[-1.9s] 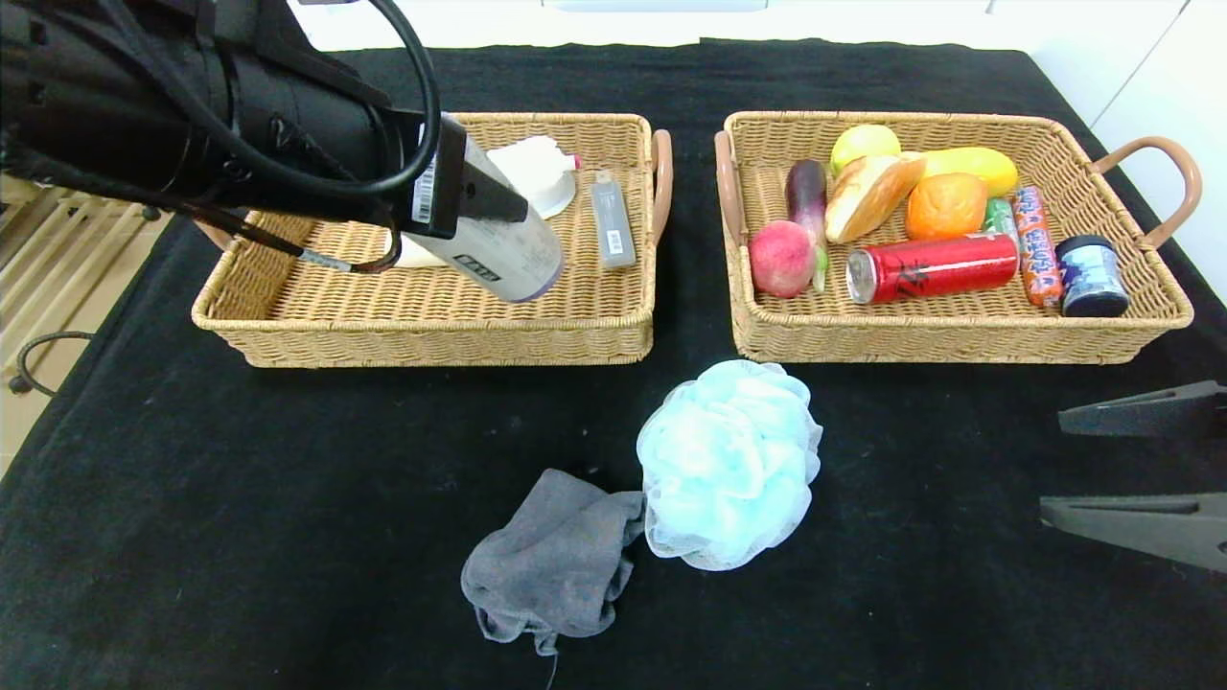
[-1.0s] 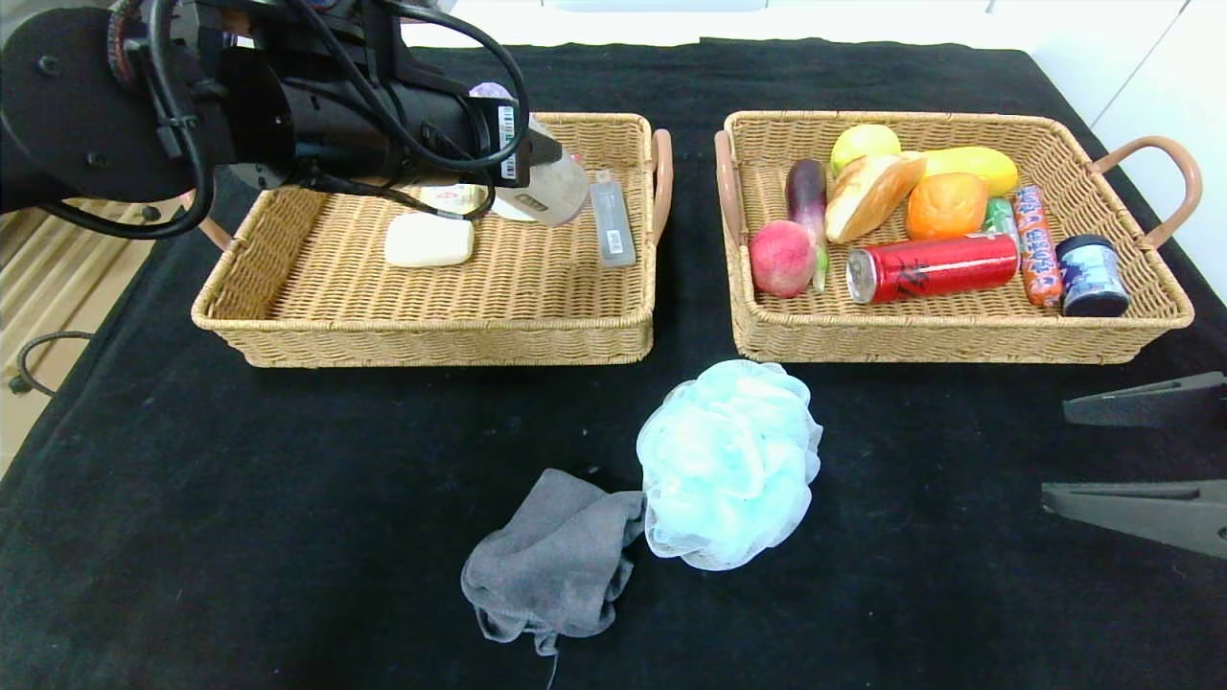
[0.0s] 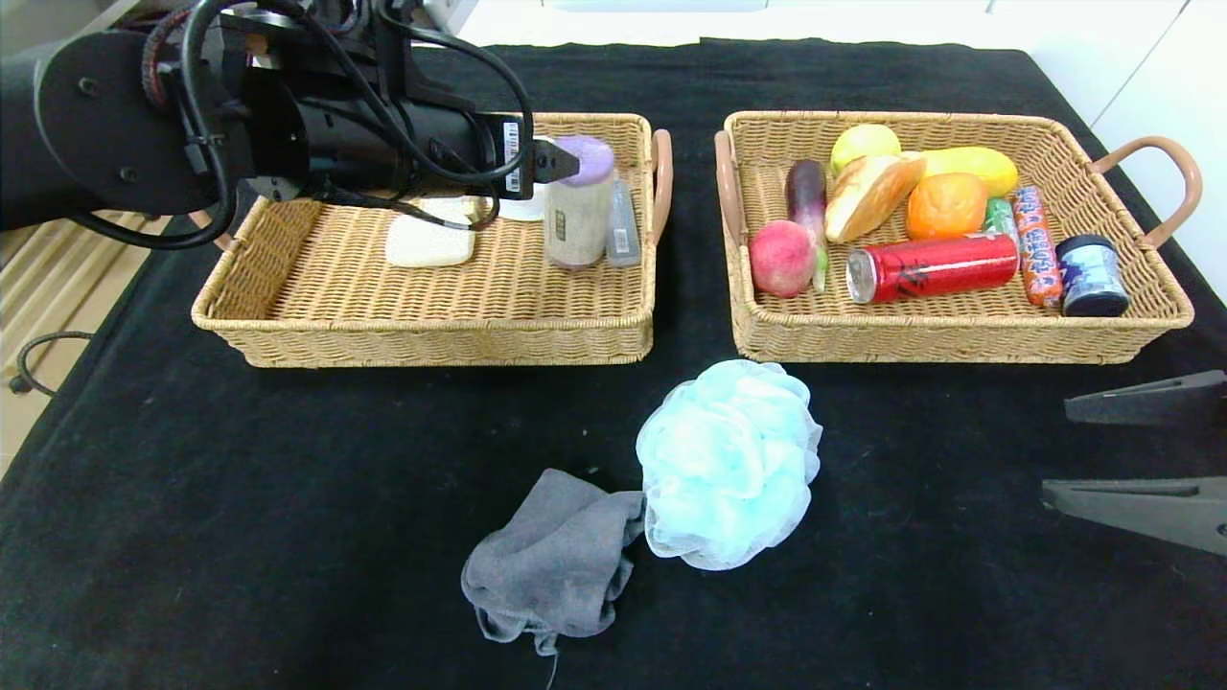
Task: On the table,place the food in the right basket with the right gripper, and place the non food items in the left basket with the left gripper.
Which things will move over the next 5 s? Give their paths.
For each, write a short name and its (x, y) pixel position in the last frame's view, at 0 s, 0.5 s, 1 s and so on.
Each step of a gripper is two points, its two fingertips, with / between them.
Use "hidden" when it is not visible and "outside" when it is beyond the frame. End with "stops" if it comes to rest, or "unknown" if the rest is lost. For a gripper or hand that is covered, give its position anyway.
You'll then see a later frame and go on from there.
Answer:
left gripper: (581, 165)/(518, 111) (572, 174)/(505, 116) (562, 218)/(489, 155) (551, 314)/(465, 241) (544, 428)/(448, 345) (539, 544)/(440, 454) (557, 590)/(461, 501) (576, 625)/(485, 537) (592, 624)/(508, 538) (599, 614)/(523, 534) (585, 591)/(541, 546)

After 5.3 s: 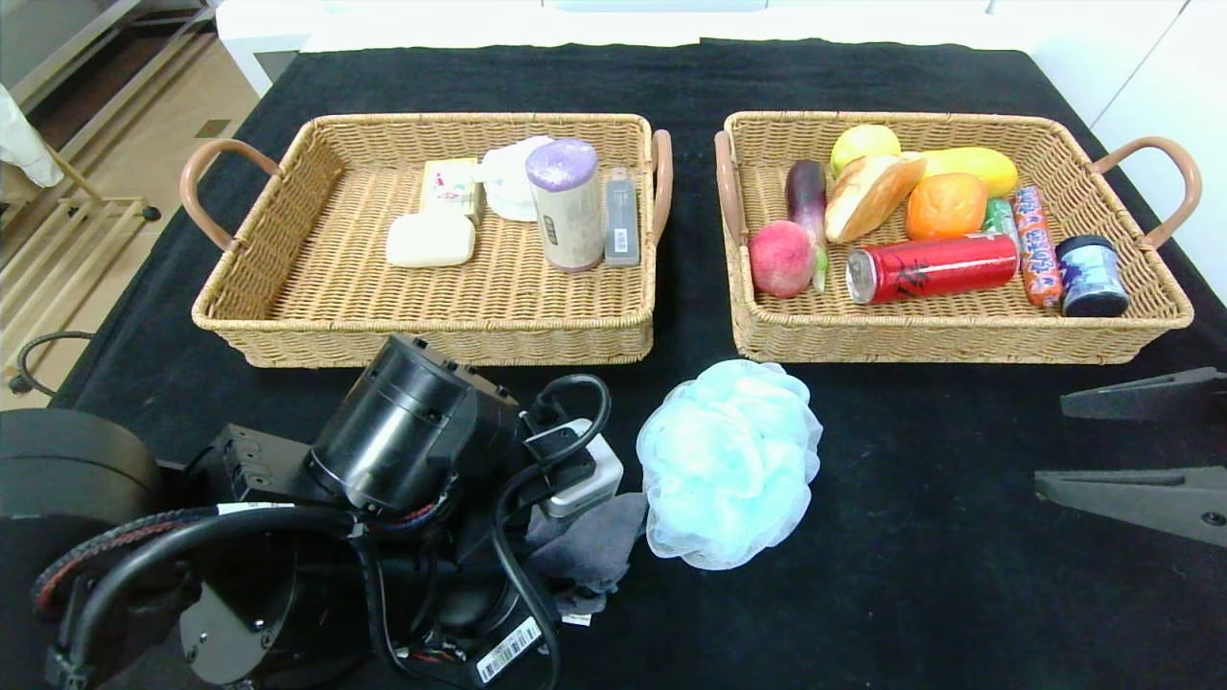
gray cloth: (571, 546) (573, 546) (559, 515) (544, 481) (486, 386) (425, 286) (364, 186) (360, 191) (376, 226) (391, 262) (391, 260)
left gripper: (577, 579)/(550, 552) (573, 579)/(554, 557) (553, 551)/(533, 531) (531, 521)/(511, 502) (486, 414)/(469, 396) (439, 301)/(425, 284) (393, 188)/(381, 172) (390, 191)/(379, 174) (400, 205)/(371, 170) (412, 216)/(357, 159) (433, 219)/(366, 161)

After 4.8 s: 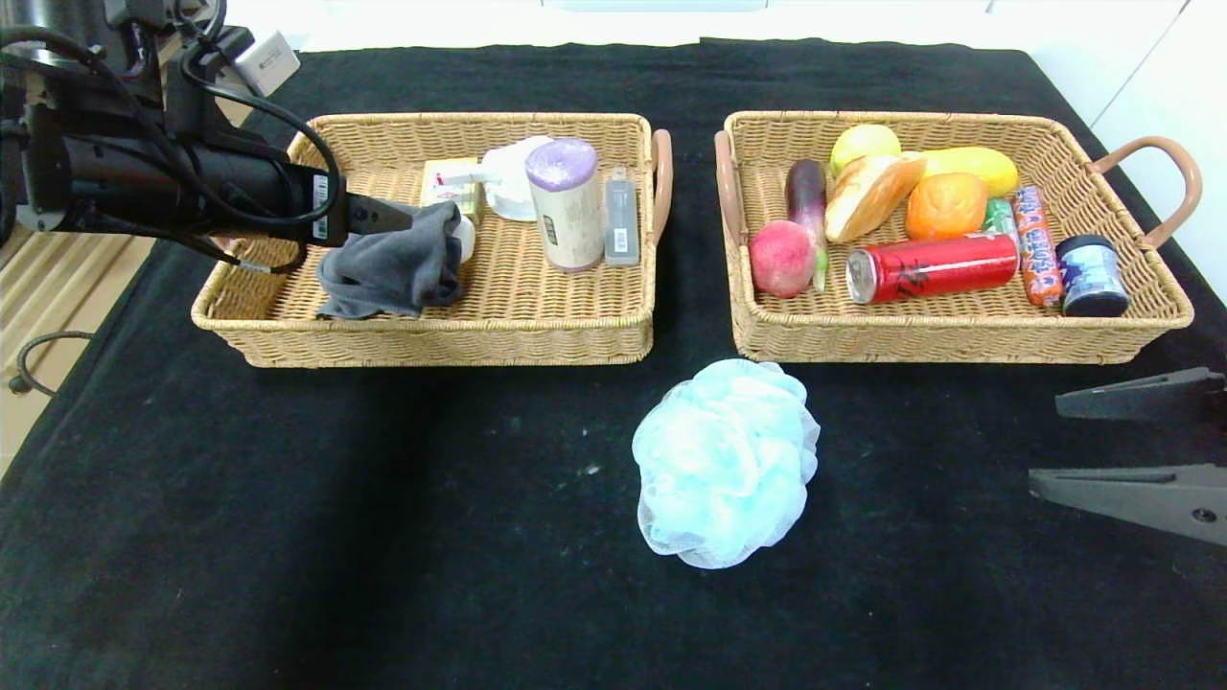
light blue bath pouf: (727, 462) (727, 462) (727, 462) (727, 462) (727, 462) (729, 462) (735, 460) (742, 455) (748, 451) (753, 448) (757, 446)
left gripper: (414, 219)/(357, 161) (465, 221)/(383, 163) (569, 257)/(466, 197) (668, 335)/(555, 273) (729, 421)/(623, 333) (759, 476)/(664, 377) (778, 504)/(690, 410) (782, 504)/(699, 415) (786, 504)/(708, 419) (783, 504)/(717, 430) (772, 503)/(725, 448)

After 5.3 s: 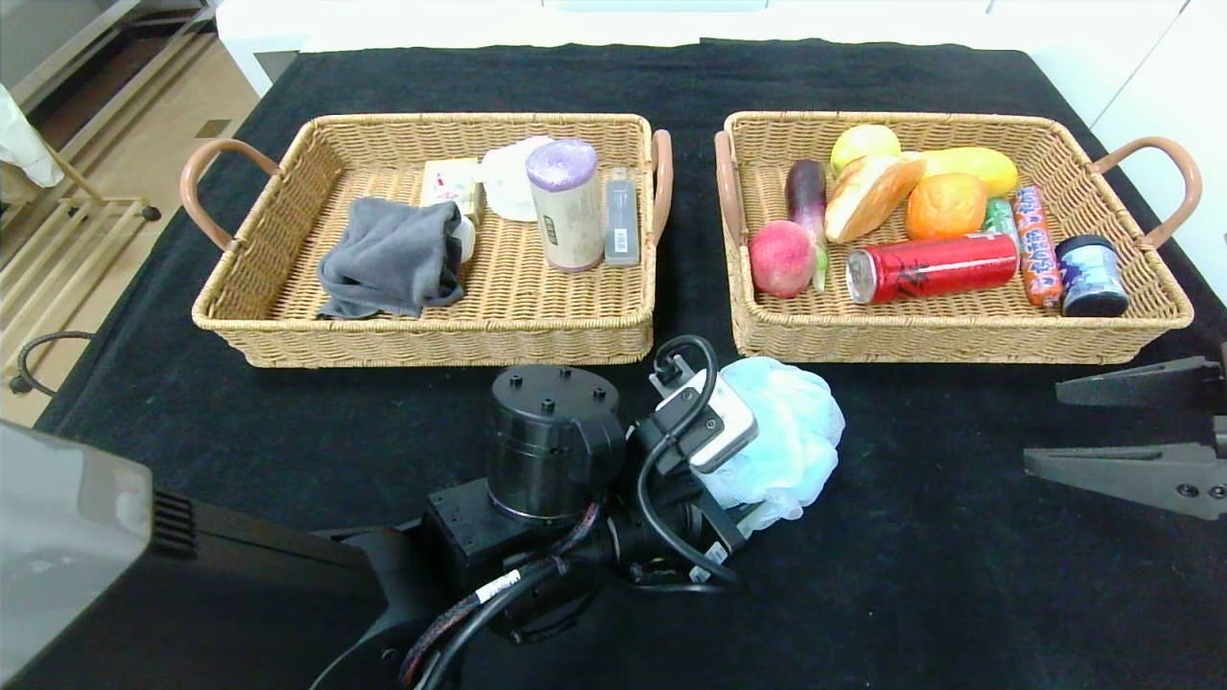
light blue bath pouf: (759, 445) (757, 445) (721, 399) (590, 271) (459, 144) (411, 135) (377, 145) (351, 156) (360, 169) (369, 176) (378, 184)
left gripper: (765, 502)/(730, 460) (757, 511)/(723, 469) (727, 470)/(690, 426) (622, 339)/(585, 299) (518, 209)/(480, 172) (469, 192)/(435, 157) (428, 193)/(399, 159) (398, 194)/(368, 158) (416, 197)/(360, 144) (415, 189)/(358, 136) (413, 175)/(354, 125)

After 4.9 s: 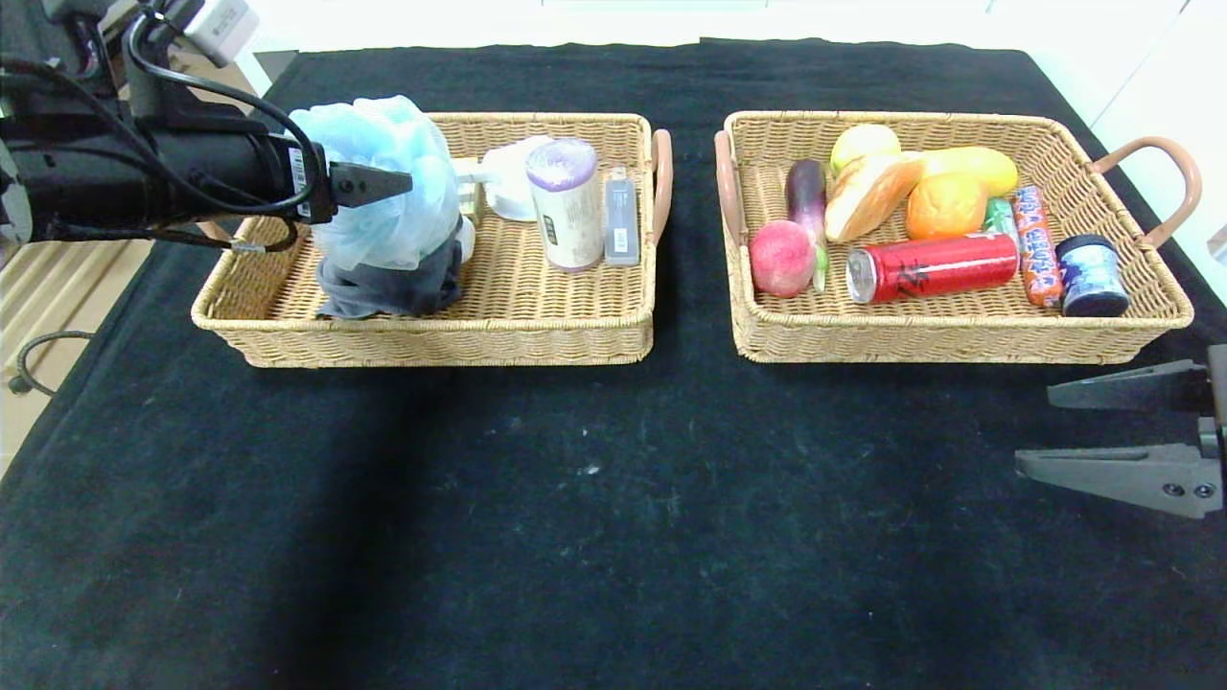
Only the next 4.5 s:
light blue bath pouf: (376, 182) (383, 187) (384, 190) (385, 193) (387, 195) (389, 199) (393, 205) (416, 220) (484, 254) (481, 257)
left gripper: (414, 182)/(357, 130) (411, 157)/(348, 111) (390, 184)/(325, 142) (369, 214)/(302, 177) (246, 333)/(217, 308) (167, 408)/(163, 391) outside outside outside outside
right gripper: (1014, 462)/(1047, 395) (1014, 460)/(1047, 393) (1028, 435)/(1083, 380) (1044, 408)/(1121, 367) (1123, 401)/(1188, 366) (1173, 401)/(1225, 368) outside outside outside outside

